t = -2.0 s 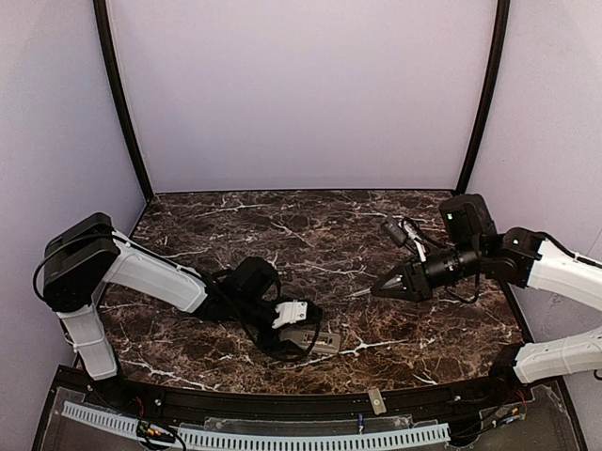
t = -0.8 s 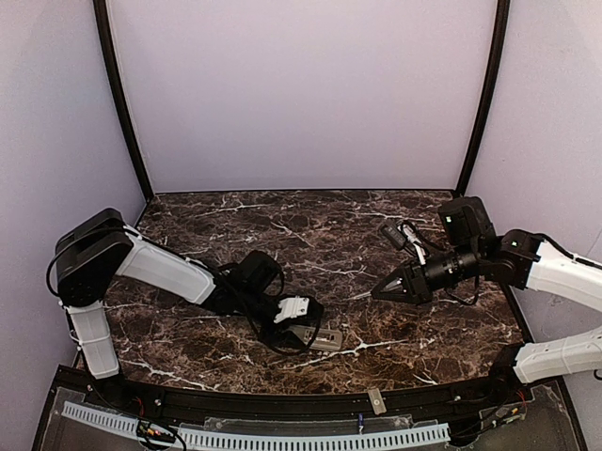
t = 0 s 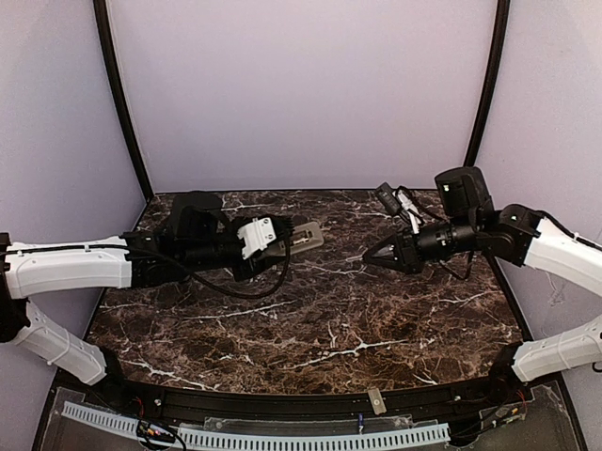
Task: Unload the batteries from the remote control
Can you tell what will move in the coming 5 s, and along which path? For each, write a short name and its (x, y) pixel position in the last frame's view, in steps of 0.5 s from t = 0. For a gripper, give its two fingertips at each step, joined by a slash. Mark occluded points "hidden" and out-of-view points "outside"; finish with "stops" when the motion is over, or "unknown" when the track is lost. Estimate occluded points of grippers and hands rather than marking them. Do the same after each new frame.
grey remote control: (293, 241) (289, 256) (288, 273) (284, 281) (285, 288) (286, 292) (285, 296) (284, 296) (281, 297) (273, 297) (263, 293)
clear-handled screwdriver: (370, 256) (368, 241) (350, 233) (345, 239) (337, 247) (330, 256) (316, 271) (311, 275) (304, 279) (292, 279) (282, 276)
small battery: (301, 241) (298, 257) (298, 276) (293, 283) (294, 291) (294, 296) (293, 300) (292, 300) (289, 302) (282, 301) (273, 295)
robot's left gripper: (279, 234)/(286, 258) (278, 246)/(282, 271) (280, 262)/(282, 287) (276, 266)/(277, 292) (277, 273)/(276, 298) (279, 279)/(276, 304) (279, 282)/(276, 307) (278, 282)/(275, 306) (277, 284)/(273, 308) (268, 278)/(265, 300) (260, 277)/(258, 299)
robot's right gripper: (364, 258)/(366, 256) (363, 243)/(364, 241) (345, 238)/(346, 235) (342, 242)/(342, 239) (332, 254)/(333, 251) (325, 262)/(325, 259) (314, 275)/(315, 272) (307, 282)/(308, 279) (303, 286)/(304, 283) (289, 282)/(290, 279) (280, 280)/(281, 277)

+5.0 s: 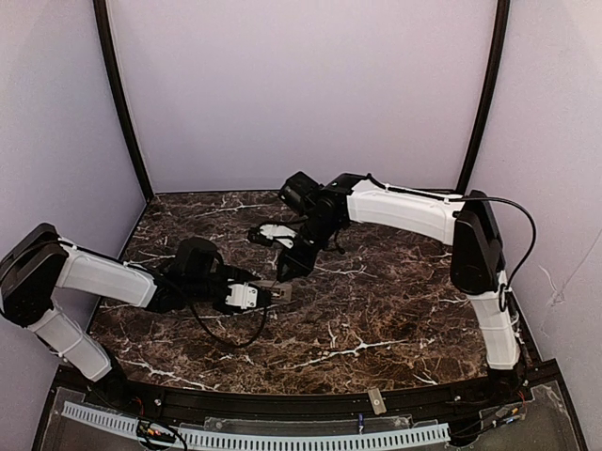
clear-handled screwdriver: (281, 275) (285, 280) (282, 275) (284, 276) (283, 275) (280, 273) (288, 271) (295, 270) (294, 275) (288, 282) (288, 285)
robot's right gripper: (280, 280)/(281, 278) (283, 284)/(284, 282) (282, 279)/(284, 277) (284, 279)/(285, 277) (283, 280)/(284, 278) (279, 277)/(281, 276) (283, 277)/(285, 275) (296, 272)/(297, 270) (294, 278)/(295, 275) (287, 287)/(288, 285) (287, 289)/(288, 287)

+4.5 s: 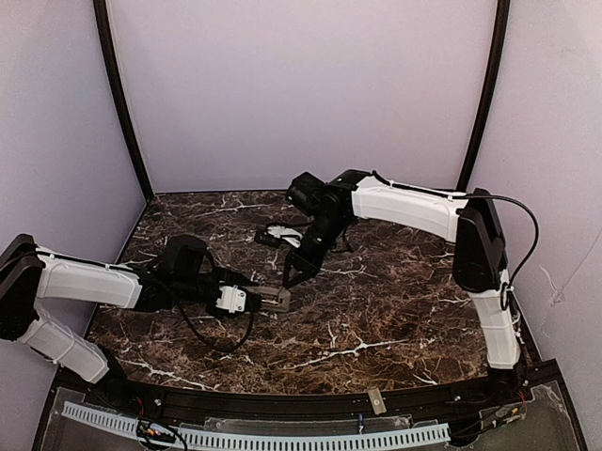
grey remote control: (261, 298) (260, 299) (268, 299) (269, 299) (262, 299) (257, 296) (252, 293) (246, 292) stops
clear-handled screwdriver: (288, 282) (288, 284) (291, 284) (287, 283) (281, 282) (275, 281) (268, 280) (263, 279) stops
small battery: (269, 302) (268, 303) (276, 304) (277, 303) (270, 303) (266, 300) (261, 298) (256, 297) stops
robot's left gripper: (258, 284)/(254, 306) (258, 287)/(254, 309) (267, 284)/(262, 307) (266, 286)/(262, 309) (259, 286)/(256, 308) (256, 284)/(252, 305) (251, 280)/(246, 300) stops
robot's right gripper: (287, 287)/(288, 285) (286, 288)/(288, 286) (290, 285)/(291, 282) (286, 287)/(286, 284) (279, 287)/(280, 285) (274, 286)/(275, 284) (265, 283)/(266, 280) stops

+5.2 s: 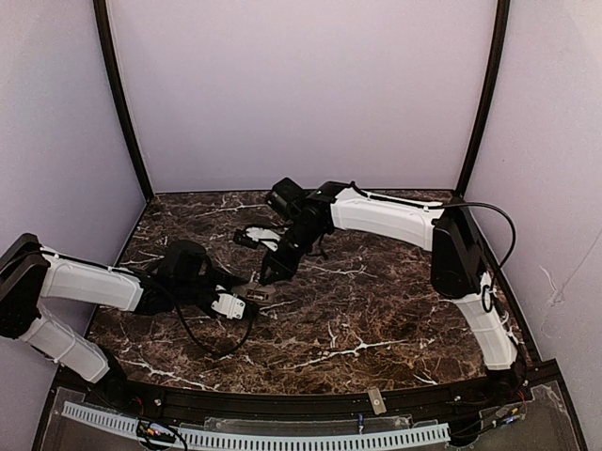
grey remote control: (247, 292) (247, 292) (246, 291) (245, 290) (246, 287) (252, 283) (252, 291) (249, 291) (245, 290) (245, 288) (246, 280)
clear-handled screwdriver: (264, 278) (264, 277) (263, 275) (263, 274) (265, 272) (270, 269) (270, 275) (267, 275) (266, 273) (267, 273) (275, 262)
small battery: (257, 297) (256, 296) (255, 295) (255, 294) (256, 291) (261, 288) (262, 295) (259, 295) (257, 302) (262, 326) (262, 327)
robot's left gripper: (248, 282)/(242, 301) (248, 282)/(242, 301) (248, 281)/(242, 301) (247, 280)/(242, 300) (247, 279)/(242, 299) (252, 272)/(247, 293) (253, 280)/(248, 301) (248, 284)/(242, 304) (247, 280)/(241, 299) (247, 278)/(239, 296) (249, 269)/(243, 288)
robot's right gripper: (264, 282)/(265, 280) (263, 281)/(265, 280) (263, 279)/(266, 279) (263, 278)/(266, 278) (264, 277)/(266, 277) (270, 270)/(272, 269) (270, 279)/(271, 277) (263, 284)/(264, 282) (264, 277)/(267, 276) (265, 276)/(268, 277) (274, 269)/(276, 269)

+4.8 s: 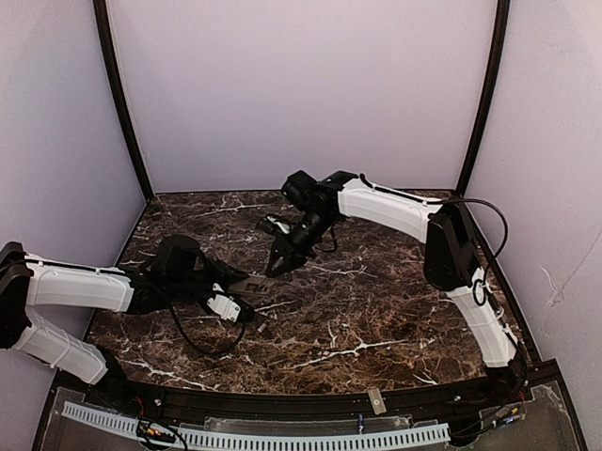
grey remote control: (245, 285) (248, 269) (247, 257) (232, 235) (188, 240) hidden hidden (195, 302) stops
clear-handled screwdriver: (270, 271) (287, 245) (310, 238) (324, 243) (331, 242) (333, 245) (341, 251) (348, 249) (354, 250) (352, 264) (338, 281)
robot's left gripper: (248, 275)/(241, 294) (248, 261)/(245, 281) (246, 251)/(246, 272) (221, 223)/(234, 243) (178, 242)/(198, 244) (178, 284)/(197, 284) (181, 294)/(199, 295) (171, 283)/(205, 288) (194, 254)/(225, 265) (259, 252)/(276, 284) (294, 272)/(298, 309)
robot's right gripper: (270, 275)/(272, 275) (283, 249)/(286, 249) (307, 240)/(310, 240) (319, 245)/(322, 245) (328, 244)/(331, 243) (328, 247)/(331, 246) (338, 251)/(341, 251) (345, 249)/(348, 249) (353, 248)/(357, 247) (348, 268)/(350, 268) (333, 285)/(335, 284)

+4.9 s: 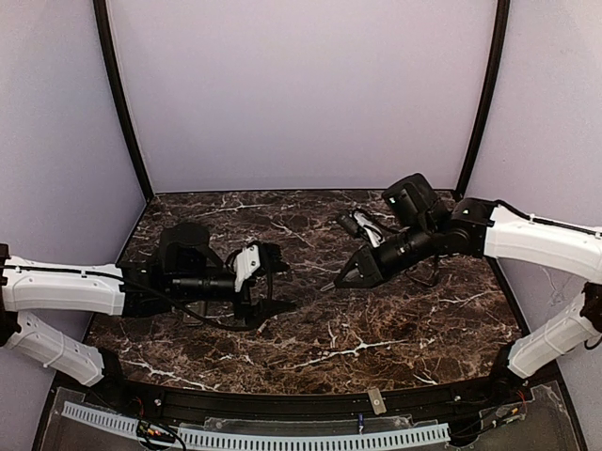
clear-handled screwdriver: (340, 280) (329, 283) (321, 286) (309, 286) (270, 278) hidden hidden hidden (245, 305) stops
robot's left gripper: (289, 268)/(295, 306) (315, 288)/(317, 309) (316, 291)/(317, 294) (300, 301)/(301, 303) (268, 291)/(270, 292) (242, 304)/(245, 304) (236, 311)/(239, 311) (229, 312)/(245, 313) (215, 268)/(246, 271) (166, 234)/(202, 237) (141, 232)/(175, 233)
robot's right gripper: (336, 284)/(338, 283) (322, 292)/(324, 291) (318, 289)/(321, 288) (320, 267)/(339, 261) (351, 241)/(383, 235) (367, 248)/(398, 245) (383, 250)/(412, 251) (386, 252)/(415, 254) (388, 238)/(422, 240) (378, 210)/(416, 210) (409, 216)/(445, 212)

